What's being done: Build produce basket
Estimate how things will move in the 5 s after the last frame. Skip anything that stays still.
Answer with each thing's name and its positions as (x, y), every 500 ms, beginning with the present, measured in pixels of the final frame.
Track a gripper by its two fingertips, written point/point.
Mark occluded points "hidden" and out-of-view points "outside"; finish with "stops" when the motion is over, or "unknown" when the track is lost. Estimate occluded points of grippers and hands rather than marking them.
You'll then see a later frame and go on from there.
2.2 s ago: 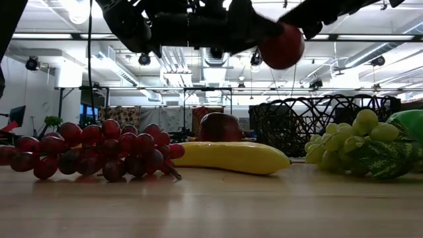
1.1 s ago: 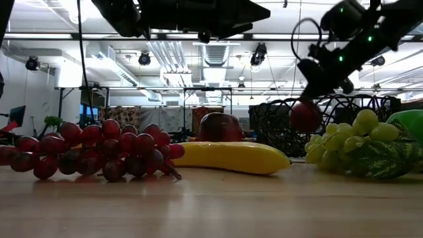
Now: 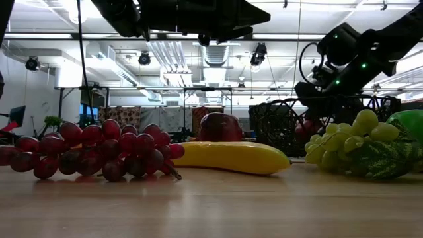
olive-green pear: hidden hidden hidden hidden hidden hidden hidden (135, 121) (188, 75) (254, 19) (286, 22)
robot's left gripper: (252, 28)/(267, 18) (252, 41)/(266, 33) (246, 54)/(257, 46) (230, 60)/(239, 48) (102, 110)/(125, 108) (97, 130)/(127, 132) (96, 138)/(123, 143) (118, 125)/(137, 126) (207, 52)/(218, 46) (254, 6)/outside (277, 24)/(292, 13)
robot's right gripper: (306, 117)/(308, 117) (302, 108)/(311, 109) (295, 76)/(301, 82) (296, 50)/(297, 56) (298, 45)/(297, 51) (298, 46)/(297, 52) (298, 47)/(298, 53) (302, 39)/(301, 45) (316, 26)/(311, 31) (339, 11)/(333, 17) (347, 11)/(339, 17)

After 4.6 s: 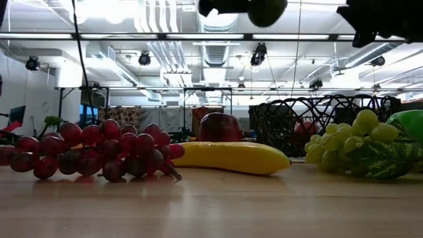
olive-green pear: (267, 7) (290, 25) (281, 75) (281, 92) (282, 92) (283, 92) (284, 113) (294, 129) (305, 138) (311, 139) (311, 139)
robot's left gripper: (258, 10)/outside (280, 28)/(295, 18) (271, 76)/(286, 68) (270, 92)/(286, 85) (273, 92)/(288, 84) (273, 92)/(288, 85) (272, 93)/(289, 84) (272, 91)/(292, 81) (286, 25)/(304, 10) outside (260, 3)/outside
robot's right gripper: (341, 13)/(335, 19) (348, 10)/(340, 15) (349, 7)/(341, 13) (348, 8)/(340, 14) (348, 8)/(340, 14) (348, 8)/(340, 14) (348, 8)/(340, 14) (348, 8)/(340, 14) (349, 3)/(341, 11) outside outside

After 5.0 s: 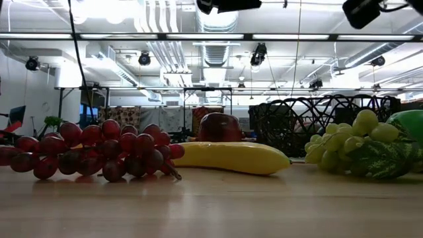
bright green mango: (418, 138) (418, 138) (418, 138) (418, 138) (418, 138) (417, 138) (413, 138) (374, 139) (372, 139) (375, 139) (378, 139)
robot's left gripper: (260, 3)/outside outside (248, 1)/outside (248, 1)/outside (248, 2)/outside (248, 2)/outside (248, 2)/outside (248, 2)/outside (246, 24)/(249, 11) (280, 29)/(289, 1) (330, 43)/(361, 16)
robot's right gripper: outside outside outside outside outside outside outside outside outside outside (419, 121)/(419, 121)

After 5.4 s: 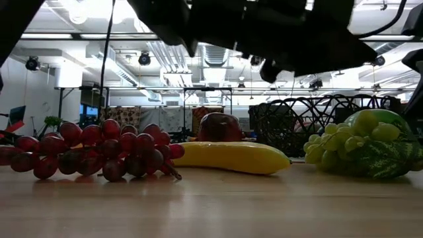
bright green mango: (378, 139) (378, 139) (378, 139) (374, 139) (369, 140) (364, 141) (361, 141) (361, 141) (361, 141) (358, 141) (354, 141)
robot's left gripper: (361, 59)/(369, 55) (359, 85)/(359, 85) (358, 89)/(358, 89) (359, 89)/(359, 89) (358, 94)/(358, 94) (342, 84)/(343, 84) (335, 86)/(335, 86) (302, 55)/(302, 55) (279, 39)/(279, 39) stops
robot's right gripper: (419, 121)/(419, 121) (388, 101)/(388, 101) (382, 108)/(382, 108) (394, 115)/(394, 115) (410, 122)/(410, 122) (407, 98)/(400, 100) (374, 94)/(366, 96) (368, 103)/(364, 104) (361, 106)/(359, 107) (361, 119)/(359, 119) (354, 119)/(354, 119)

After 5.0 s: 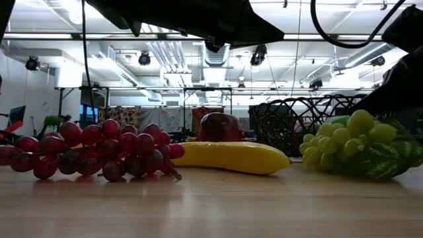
bright green mango: (354, 141) (346, 108) (330, 48) (291, 67) (286, 104) (285, 124) (286, 136) stops
robot's left gripper: (279, 36)/(279, 36) (277, 25)/(277, 25) outside outside outside outside outside outside outside (196, 31)/(196, 31) (186, 107)/(184, 106)
robot's right gripper: (354, 119)/(354, 119) (353, 88)/(353, 88) (328, 24)/(328, 24) (283, 49)/(283, 49) (286, 89)/(286, 89) (278, 109)/(278, 109) (279, 119)/(280, 119) (277, 105)/(284, 106) (283, 58)/(286, 63) (297, 23)/(294, 32) (306, 20)/(302, 30)

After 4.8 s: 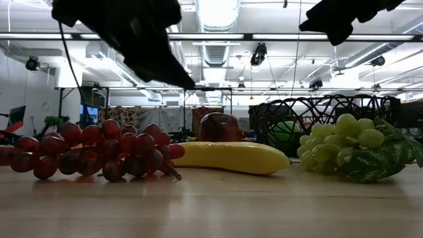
yellow banana: (217, 157) (217, 157) (217, 157) (225, 156) (236, 73) (238, 3) (240, 1) (240, 1) (244, 3) (261, 16) (279, 29)
robot's left gripper: (191, 87)/(191, 86) (194, 120)/(191, 122) (195, 148)/(192, 153) (194, 151)/(192, 154) (208, 84)/(205, 84) (235, 6)/outside (235, 10)/(238, 3) (235, 8)/(239, 1) (235, 9)/(239, 2) (232, 14)/(239, 6) (217, 7)/(224, 5)
robot's right gripper: (305, 16)/(301, 26) (309, 30)/(304, 38) (309, 31)/(304, 40) (310, 34)/(305, 43) (312, 31)/(304, 43) outside/(284, 9) outside outside outside outside (272, 29)/(274, 29)

